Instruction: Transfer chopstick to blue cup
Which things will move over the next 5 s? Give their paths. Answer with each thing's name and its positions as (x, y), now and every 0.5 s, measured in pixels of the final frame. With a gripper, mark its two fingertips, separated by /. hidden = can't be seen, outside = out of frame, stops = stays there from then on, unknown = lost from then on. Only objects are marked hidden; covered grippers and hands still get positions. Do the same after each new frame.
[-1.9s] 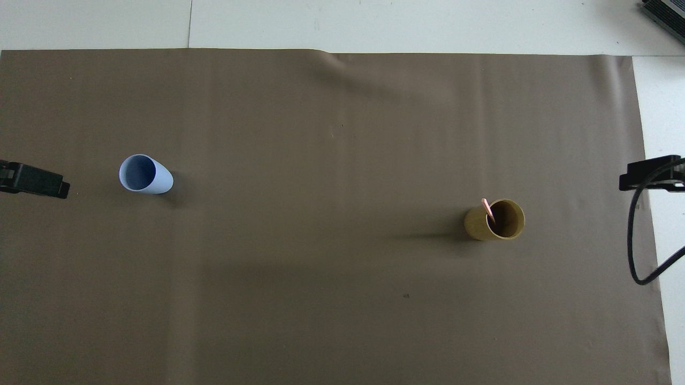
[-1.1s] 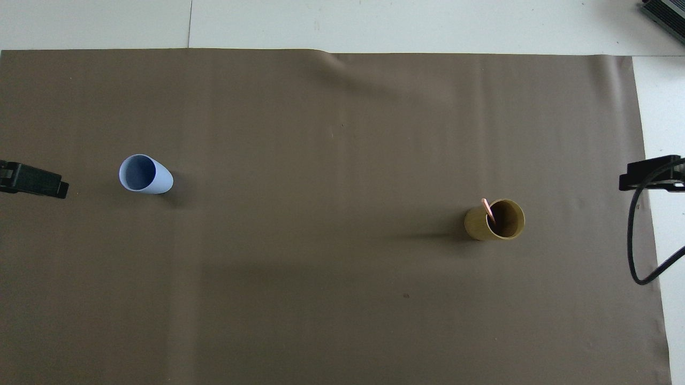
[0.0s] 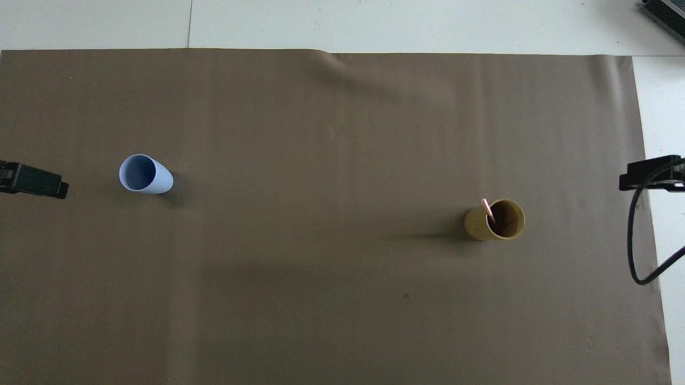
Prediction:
blue cup: (146, 174) (146, 174) (146, 174) (146, 174) (146, 174) (181, 174) (280, 204) (331, 230) (350, 246) stops
robot's left gripper: (58, 189)/outside (58, 175)/outside (101, 164)/(51, 160) (133, 167)/(91, 164) (136, 174)/(119, 173) (157, 171)/(155, 171) (268, 200)/(266, 200) (317, 232)/(315, 232) (342, 242)/(329, 241) (343, 223)/(300, 221) (227, 207)/(178, 200)
robot's right gripper: outside/(626, 183) outside/(626, 183) outside/(626, 183) outside/(626, 183) (658, 178)/(596, 187) (613, 179)/(566, 202) (555, 175)/(528, 210) (519, 180)/(496, 215) (502, 185)/(482, 215) (489, 191)/(479, 207) (484, 197)/(481, 201)

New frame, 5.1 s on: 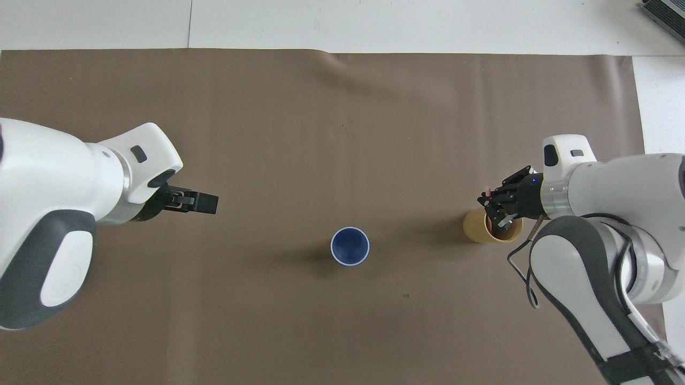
pink chopstick: (490, 213) (494, 210) (505, 206) (470, 210) (370, 215) (349, 218) (344, 227) (336, 233) stops
robot's left gripper: (208, 203)/(158, 196) (92, 181)/(32, 173) (73, 180)/(9, 172) (65, 183)/outside (64, 183)/outside (64, 183)/outside (68, 183)/(3, 174) stops
robot's right gripper: (484, 197)/(482, 200) (489, 194)/(487, 197) (503, 185)/(500, 188) (464, 189)/(460, 192) (358, 192)/(353, 194) (338, 195)/(334, 197) (346, 197)/(332, 205) (375, 180)/(333, 203) (489, 163)/(432, 173) (619, 174)/(552, 162) outside/(625, 171)

